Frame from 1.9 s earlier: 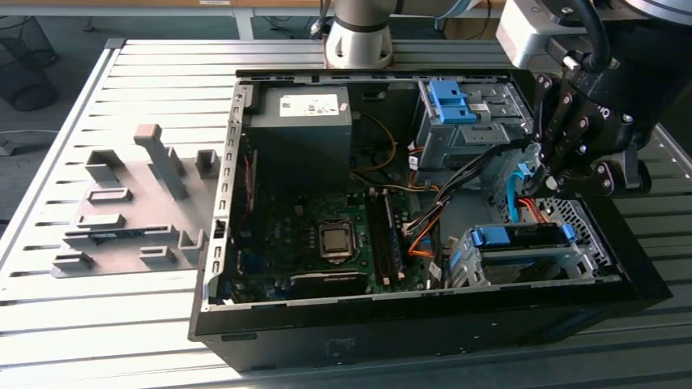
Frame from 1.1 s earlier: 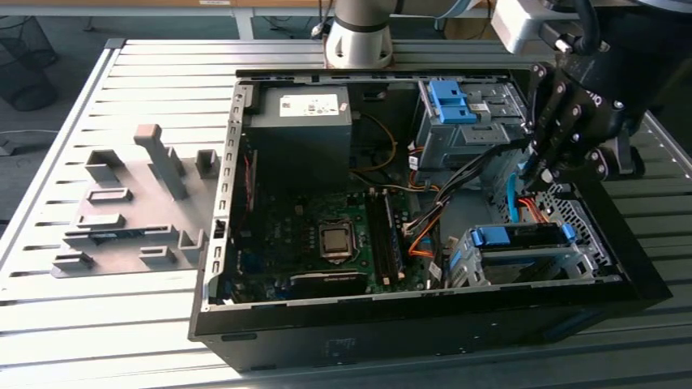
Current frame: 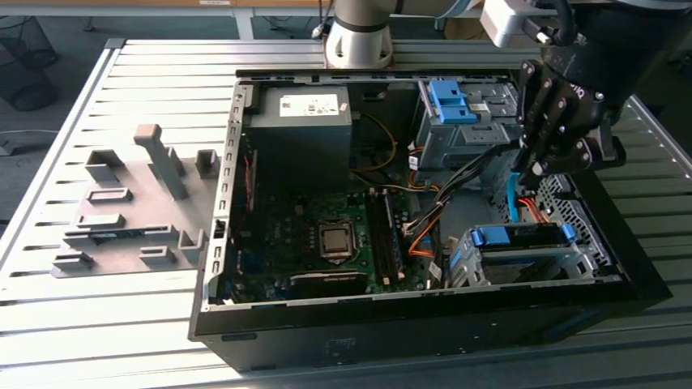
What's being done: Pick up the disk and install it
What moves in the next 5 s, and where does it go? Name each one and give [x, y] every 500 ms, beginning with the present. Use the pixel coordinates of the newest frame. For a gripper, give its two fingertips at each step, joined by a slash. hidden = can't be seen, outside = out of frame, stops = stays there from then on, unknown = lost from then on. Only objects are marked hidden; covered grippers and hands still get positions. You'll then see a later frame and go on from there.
gripper: [526, 169]/[531, 179] [524, 173]/[529, 183] [525, 180]/[531, 190] [525, 186]/[530, 195] [526, 190]/[529, 194] [526, 190]/[529, 195] [526, 190]/[529, 195] [526, 190]/[529, 195] [525, 188]/[527, 193] [522, 186]/[524, 191] [524, 197]/[526, 201]

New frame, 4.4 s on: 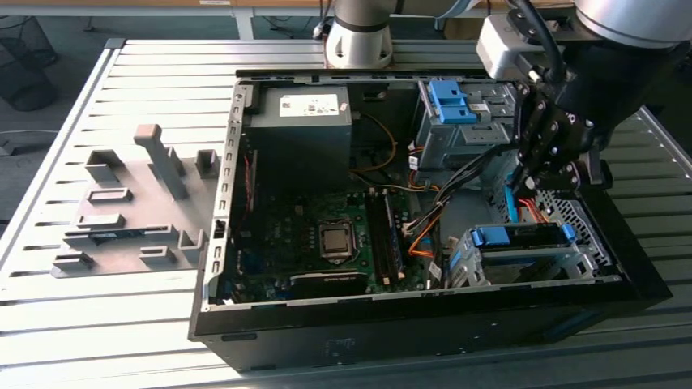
gripper: [522, 186]/[525, 191] [524, 194]/[526, 199] [524, 201]/[526, 206] [523, 200]/[525, 205] [522, 202]/[524, 207] [522, 202]/[524, 207] [522, 201]/[524, 206] [521, 201]/[523, 206] [521, 210]/[522, 215] stops

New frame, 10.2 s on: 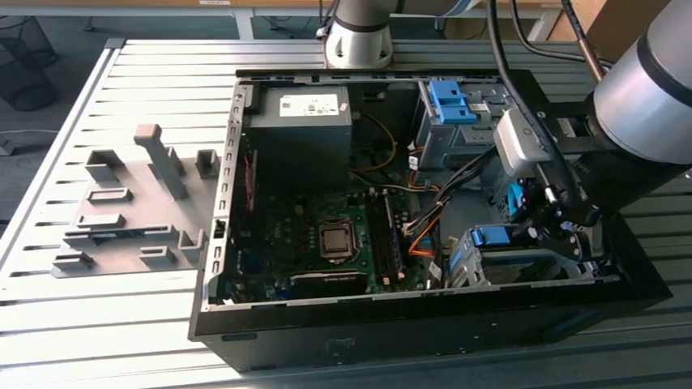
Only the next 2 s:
gripper: [525, 221]/[527, 229] [530, 212]/[534, 224] [532, 212]/[535, 219] stops

